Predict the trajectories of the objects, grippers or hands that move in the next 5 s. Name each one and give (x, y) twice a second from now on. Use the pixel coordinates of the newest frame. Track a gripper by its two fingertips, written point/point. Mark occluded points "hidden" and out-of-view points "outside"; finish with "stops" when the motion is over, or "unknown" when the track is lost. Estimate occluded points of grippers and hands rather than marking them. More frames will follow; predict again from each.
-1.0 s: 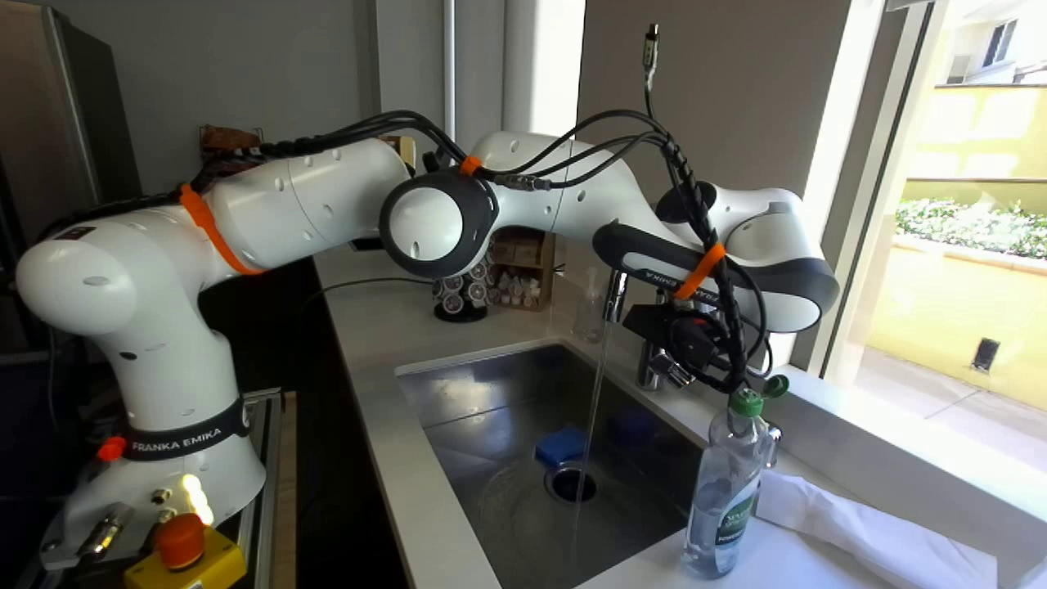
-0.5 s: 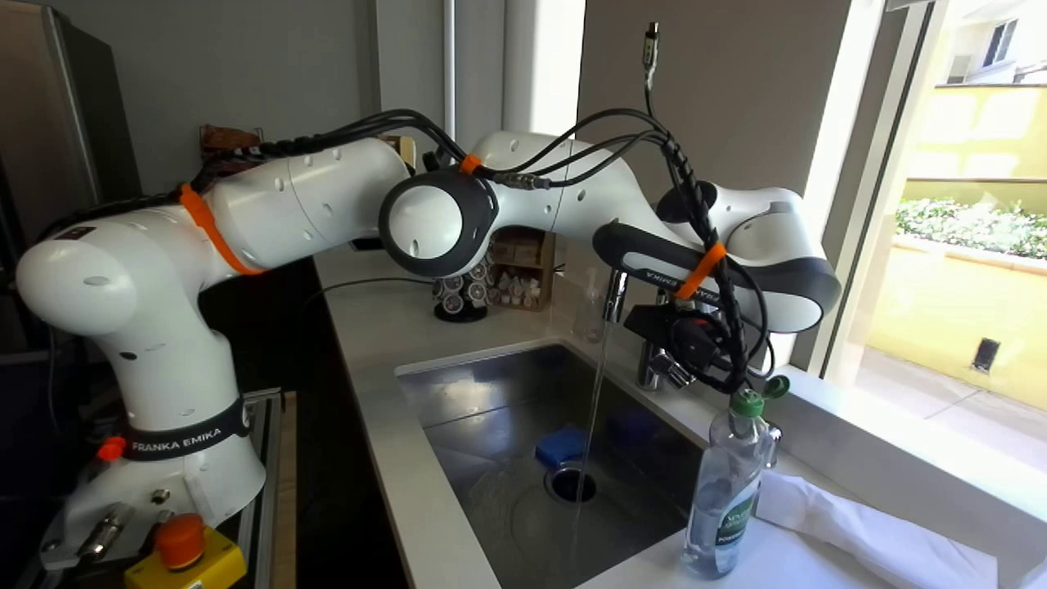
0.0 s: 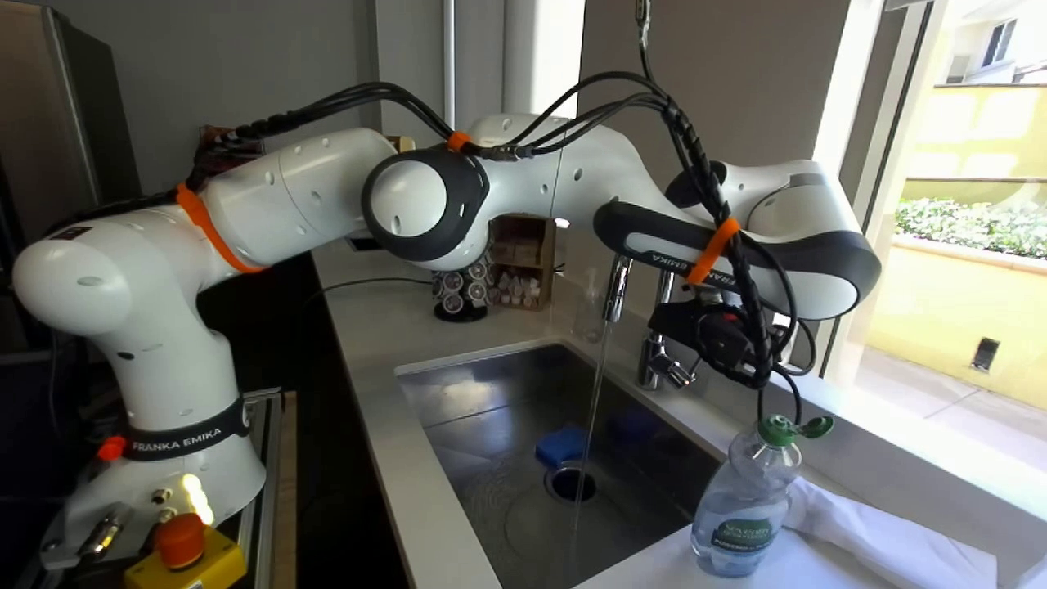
gripper: (767, 366)/(728, 348) (785, 363)/(732, 341) (787, 347)/(734, 326) (789, 321)/(736, 302) (791, 290)/(736, 275) (794, 263)/(737, 251) (792, 268)/(729, 259) (746, 314)/(681, 299) (698, 346)/(633, 323) (662, 345)/(596, 320) (644, 353)/(578, 329)

